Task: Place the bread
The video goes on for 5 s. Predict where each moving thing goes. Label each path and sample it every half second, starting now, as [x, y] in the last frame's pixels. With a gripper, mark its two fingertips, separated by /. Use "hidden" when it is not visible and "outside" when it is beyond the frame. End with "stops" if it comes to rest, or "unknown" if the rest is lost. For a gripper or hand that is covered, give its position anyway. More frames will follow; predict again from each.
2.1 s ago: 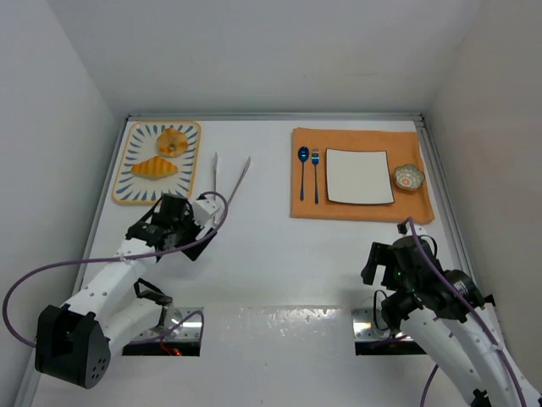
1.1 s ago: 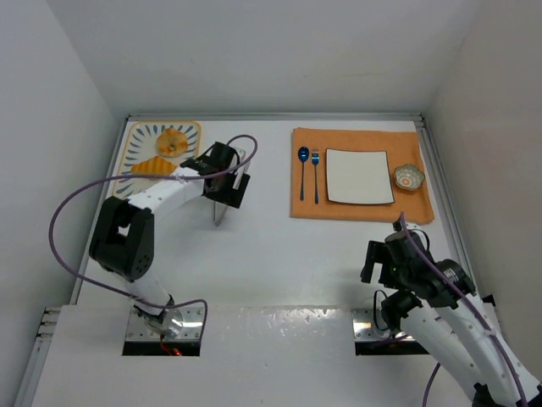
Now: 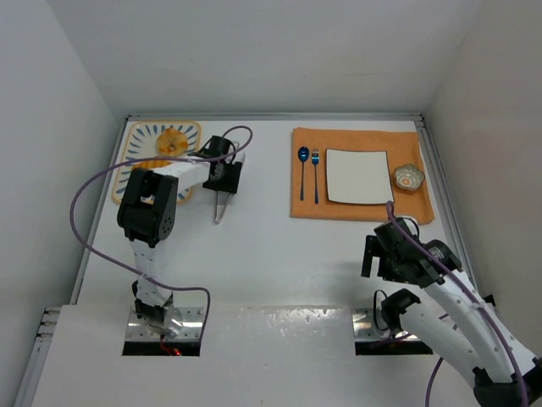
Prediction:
metal tongs: [227, 187] [219, 178] [192, 159] [155, 152] [153, 149] [153, 152] [150, 153] [138, 125] [223, 129] [327, 165] [336, 170]
round bread roll: [172, 142] [172, 142] [172, 142] [172, 142] [173, 142] [174, 140] [174, 138] [163, 99] [259, 110] [367, 161] [371, 161]
left gripper: [224, 163]/[240, 164] [216, 152]/[232, 154] [186, 130]/[201, 131] [143, 122]/[158, 121] [137, 123]/[151, 121] [138, 132]/[151, 131] [143, 155]/[153, 156] [129, 132]/[140, 131] [214, 135]/[223, 137] [320, 162]/[326, 170] [331, 167]/[338, 174]
right gripper: [365, 276]/[383, 279] [368, 278]/[386, 281] [366, 277]/[384, 280] [349, 261]/[367, 259] [329, 240]/[346, 235] [326, 240]/[342, 235] [327, 242]/[344, 237] [344, 253]/[362, 254] [361, 269]/[380, 274] [368, 278]/[388, 284] [368, 278]/[387, 283]

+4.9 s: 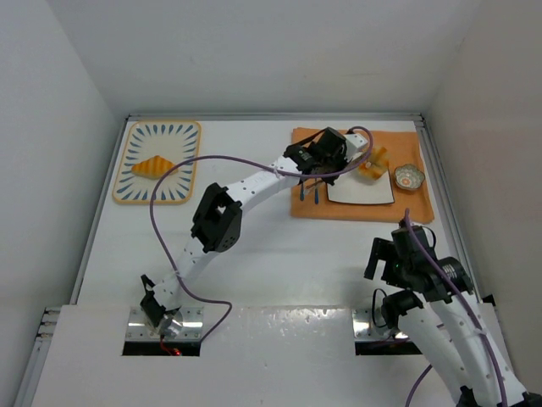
metal tongs: [337, 170] [333, 169] [331, 166] [334, 157] [204, 138] [141, 165] [135, 168] [138, 172] [142, 186] [142, 184] [142, 178]
round bread roll: [372, 162] [367, 158] [361, 161] stops
striped croissant: [154, 168] [154, 168] [154, 168] [154, 168] [154, 168] [154, 168] [154, 168] [154, 168] [155, 168] [157, 165] [159, 158]
left gripper: [332, 167]/[338, 175] [330, 165]/[337, 173] [330, 158]/[339, 167] [333, 139]/[344, 144] [197, 109]/[211, 111] [133, 137]/[145, 137] [125, 141]/[137, 140] [127, 149]/[139, 147] [136, 186]/[147, 189] [137, 186]/[147, 187] [136, 182]/[147, 182]
right gripper: [368, 278]/[387, 283] [368, 279]/[386, 282] [368, 279]/[386, 282] [371, 280]/[389, 284] [364, 276]/[383, 279] [357, 271]/[377, 273] [358, 272]/[378, 274] [357, 273]/[378, 276] [357, 273]/[377, 276] [359, 275]/[379, 278] [361, 276]/[381, 280]

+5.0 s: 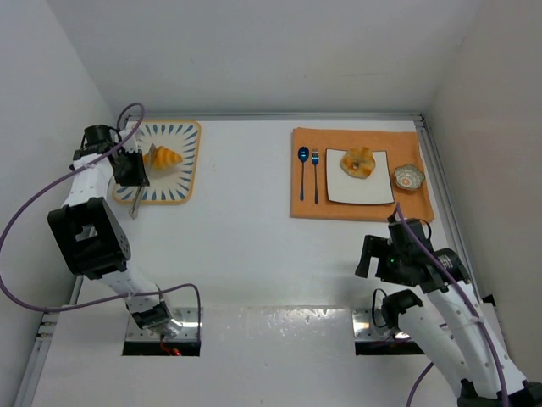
metal tongs: [142, 178] [170, 165] [222, 154] [307, 179] [321, 193] [324, 188] [327, 180] [294, 159] [234, 166] [222, 188] [226, 194]
striped croissant: [159, 158] [191, 145] [249, 134] [341, 171] [353, 188] stops
left gripper: [136, 181]/[147, 182] [162, 169]/[173, 171] [213, 158]/[222, 162] [303, 176]/[308, 184] [317, 189]/[322, 197] [322, 182]/[330, 192] [332, 166]/[341, 175] [297, 136]/[308, 142] [231, 140]/[244, 141] [214, 161]/[231, 162] [214, 157]/[234, 159]

